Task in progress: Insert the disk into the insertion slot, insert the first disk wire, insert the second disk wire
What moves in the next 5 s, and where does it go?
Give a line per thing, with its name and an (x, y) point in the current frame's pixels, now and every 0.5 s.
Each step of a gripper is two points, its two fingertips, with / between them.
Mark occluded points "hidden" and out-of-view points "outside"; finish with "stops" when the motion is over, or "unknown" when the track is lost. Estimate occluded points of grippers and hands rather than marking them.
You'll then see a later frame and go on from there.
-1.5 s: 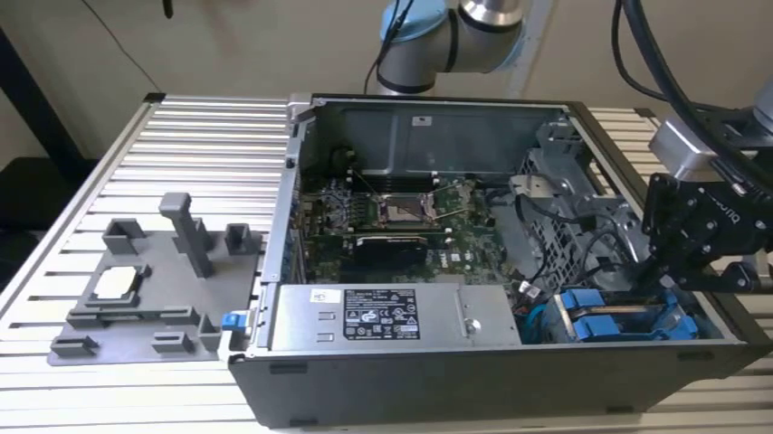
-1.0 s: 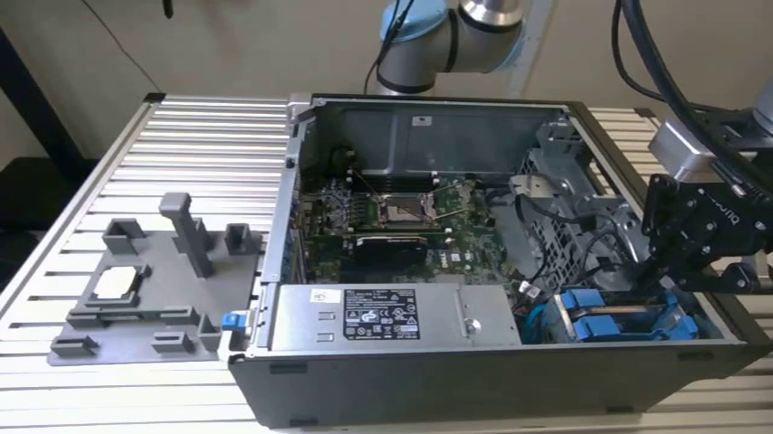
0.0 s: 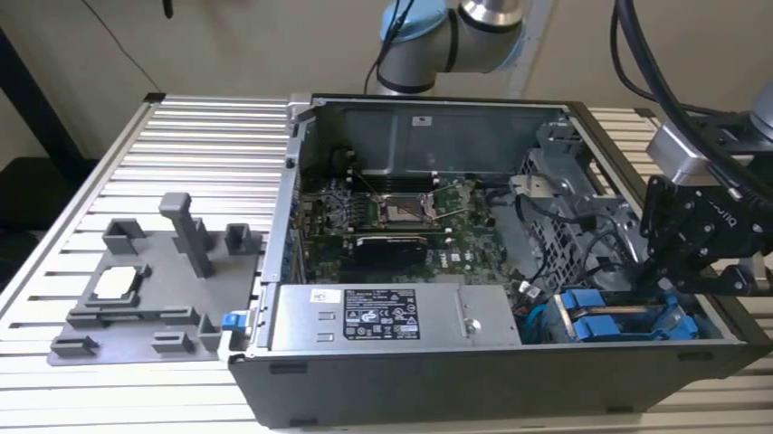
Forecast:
gripper: (640, 285)/(645, 292) (640, 286)/(644, 294) (639, 287)/(644, 295) (638, 283)/(646, 297) (640, 279)/(649, 293) (644, 274)/(653, 289) (649, 268)/(659, 283) (657, 260)/(667, 275) (666, 250)/(677, 264) (674, 242)/(686, 257) (679, 240)/(690, 255)

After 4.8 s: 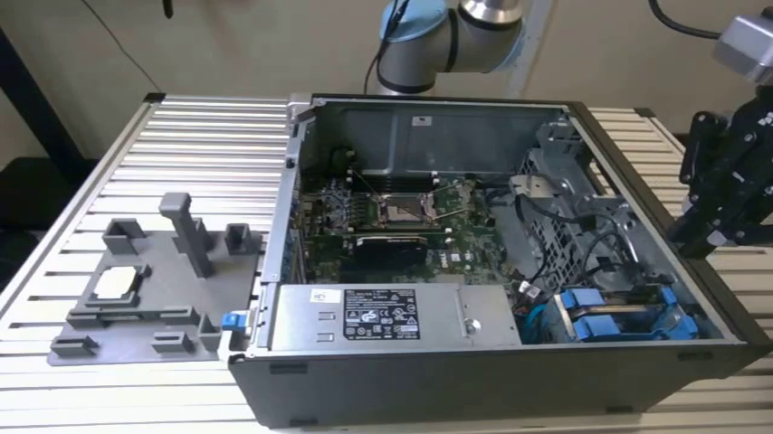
gripper: (678, 239)/(690, 254) (679, 240)/(690, 255) (679, 240)/(690, 255) (679, 240)/(690, 255) (675, 235)/(686, 249) (669, 227)/(680, 241) (664, 220)/(674, 234) (659, 214)/(670, 227) (656, 210)/(666, 222) stops

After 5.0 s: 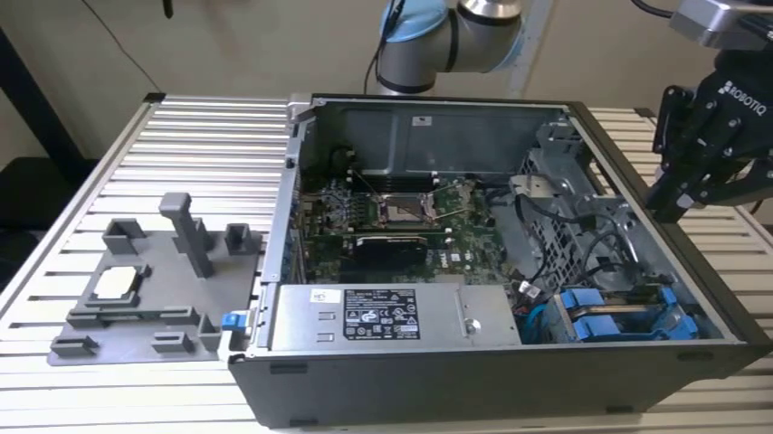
gripper: (651, 207)/(661, 220) (647, 207)/(657, 220) (643, 207)/(653, 220) (638, 207)/(647, 220) (631, 207)/(640, 219) (622, 206)/(631, 219) (612, 206)/(621, 219) (603, 205)/(611, 218) (596, 204)/(603, 217) (591, 206)/(599, 218) (585, 206)/(593, 218)

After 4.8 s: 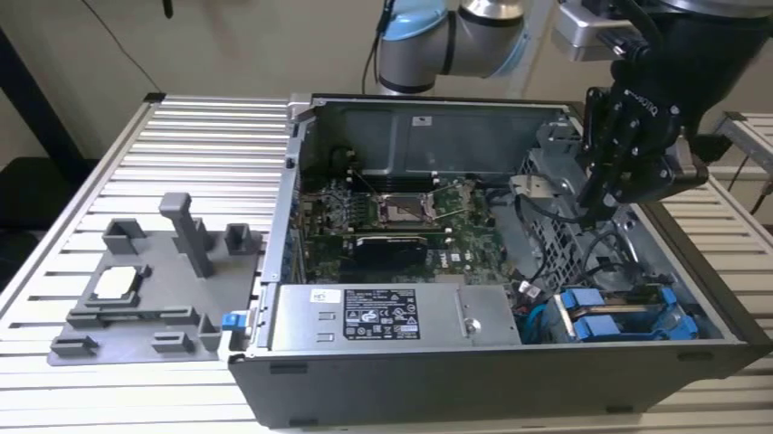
gripper: (588, 206)/(596, 219) (582, 207)/(590, 219) (581, 211)/(589, 223) (580, 214)/(588, 226) (574, 214)/(582, 225) (572, 213)/(580, 225) (572, 212)/(580, 224) (573, 215)/(581, 226) stops

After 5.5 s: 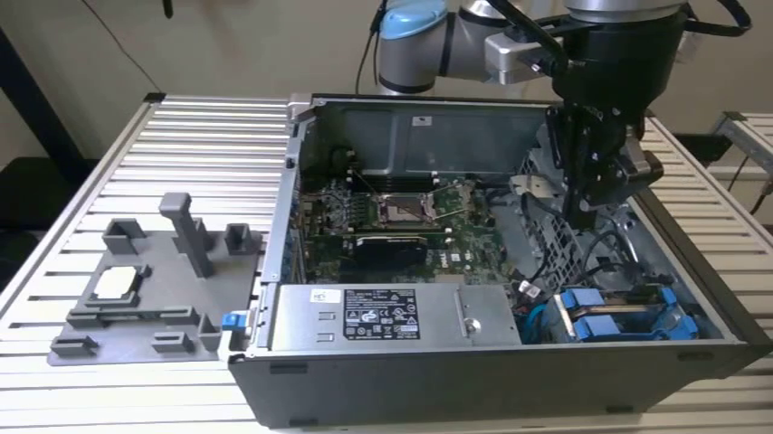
black disk cable inline connector: (582, 223) (582, 223) (583, 224) (585, 225) (591, 232) (599, 242) (610, 253) (620, 264) (629, 274) (635, 280) (635, 280)
gripper: (575, 221)/(579, 226) (575, 221)/(578, 225) (575, 221)/(578, 225) (577, 224)/(581, 228) (585, 231)/(588, 235) (594, 240)/(598, 244) (605, 250)/(609, 255) (615, 260)/(620, 265) (626, 270)/(630, 276) (631, 276)/(635, 281) (631, 276)/(635, 281)

